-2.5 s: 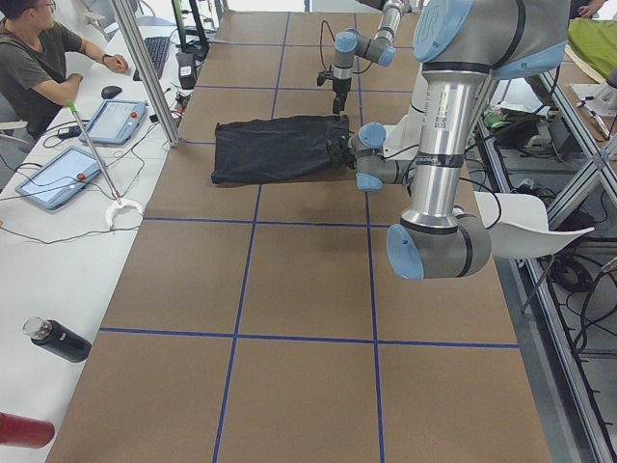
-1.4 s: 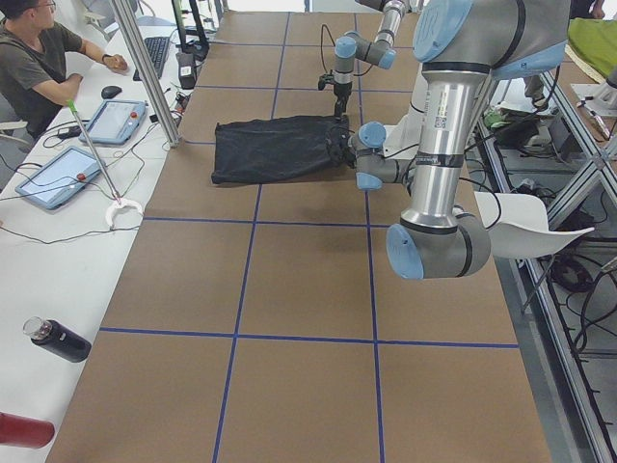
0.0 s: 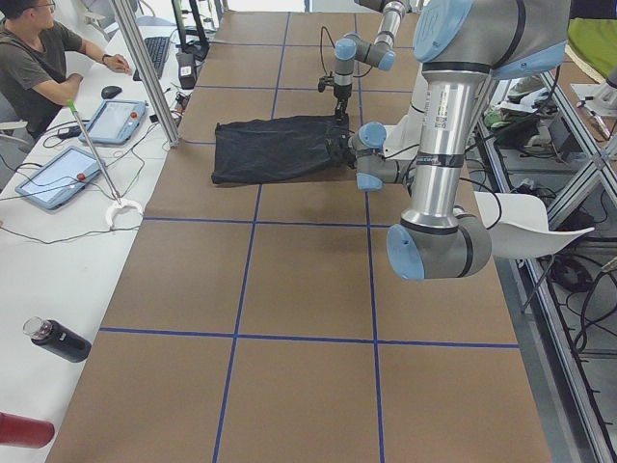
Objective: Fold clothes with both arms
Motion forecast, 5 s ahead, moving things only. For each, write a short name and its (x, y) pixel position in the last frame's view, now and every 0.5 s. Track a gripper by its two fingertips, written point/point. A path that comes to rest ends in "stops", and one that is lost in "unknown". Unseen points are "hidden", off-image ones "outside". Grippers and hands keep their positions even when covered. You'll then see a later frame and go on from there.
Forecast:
black garment: (280, 150) (280, 150) (280, 149) (292, 148) (304, 147) (297, 147) (288, 148) (273, 149) (263, 152) (254, 154) (246, 157)
robot's left gripper: (342, 156)/(342, 155) (342, 156)/(342, 155) (342, 155)/(342, 154) (348, 154)/(347, 153) (369, 153)/(369, 152) (361, 138)/(361, 137) (318, 129)/(317, 128) (261, 136)/(261, 136) (243, 150)/(243, 149) (232, 146)/(232, 145) (218, 151)/(218, 149)
robot's right gripper: (341, 124)/(344, 118) (342, 122)/(342, 121) (342, 120)/(342, 120) (355, 115)/(355, 115) (369, 111)/(369, 111) (353, 105)/(353, 105) (313, 96)/(313, 96) (275, 101)/(275, 101) (255, 109)/(255, 109) (250, 107)/(250, 107) (247, 108)/(247, 107)

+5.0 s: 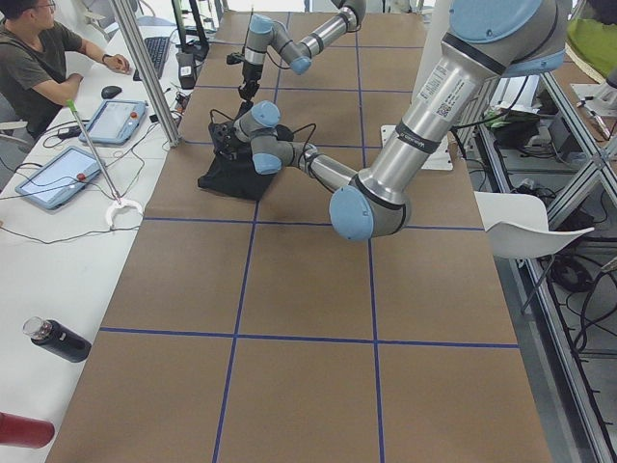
robot's left gripper: (218, 151)/(218, 149) (218, 155)/(214, 140) (220, 155)/(213, 132) (220, 154)/(213, 130) (220, 155)/(213, 132) (218, 156)/(212, 132) (217, 156)/(211, 132) (214, 163)/(209, 139) (213, 170)/(209, 146) (213, 176)/(209, 151) (215, 184)/(214, 160)
robot's right gripper: (246, 108)/(247, 108) (241, 109)/(247, 107) (243, 114)/(253, 109) (254, 128)/(256, 119) (254, 133)/(254, 123) (254, 139)/(253, 130) (255, 140)/(254, 135) (253, 136)/(253, 136) (243, 126)/(243, 126) (240, 126)/(240, 123) (242, 113)/(243, 104)

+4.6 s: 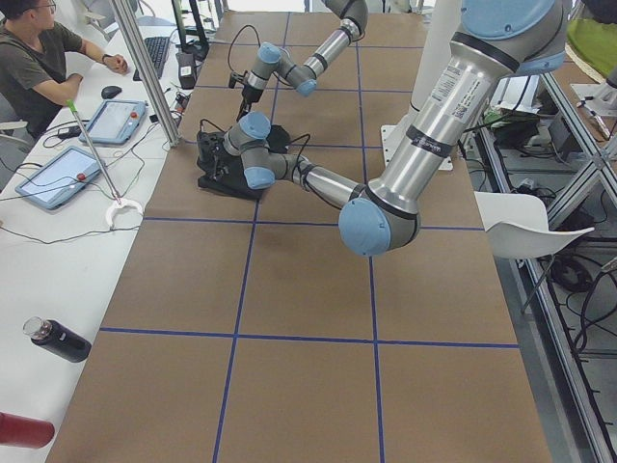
robot's left gripper: (213, 176)/(209, 152) (218, 189)/(218, 164) (213, 218)/(220, 193) (201, 242)/(212, 218) (207, 264)/(218, 239) (210, 292)/(227, 267) (240, 308)/(256, 280) (268, 331)/(281, 300) (270, 335)/(282, 304) (267, 337)/(278, 305) (267, 338)/(277, 305)
robot's right gripper: (239, 126)/(240, 122) (245, 107)/(246, 98) (250, 81)/(251, 72) (261, 55)/(264, 46) (268, 41)/(272, 33) (279, 15)/(280, 5) (297, 8)/outside (308, 12)/(310, 5) stops

